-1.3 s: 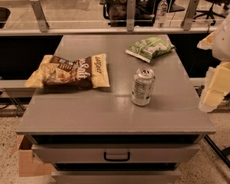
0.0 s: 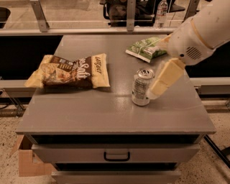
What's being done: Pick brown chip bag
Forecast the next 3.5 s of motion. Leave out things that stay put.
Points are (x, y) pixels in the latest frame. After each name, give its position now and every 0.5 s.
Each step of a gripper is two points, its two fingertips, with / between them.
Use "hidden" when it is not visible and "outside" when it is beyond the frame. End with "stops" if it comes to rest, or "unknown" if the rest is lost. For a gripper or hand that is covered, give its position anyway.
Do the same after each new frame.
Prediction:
brown chip bag: (70, 72) (70, 72) (70, 72) (70, 72) (70, 72) (69, 72) (66, 73) (63, 73)
robot gripper: (151, 97)/(152, 86) (140, 96)/(142, 84) (127, 95)/(130, 84) (112, 95)/(116, 83) (99, 93)/(102, 82) (91, 92)/(94, 80) (90, 89)/(92, 77) (88, 86)/(90, 74)

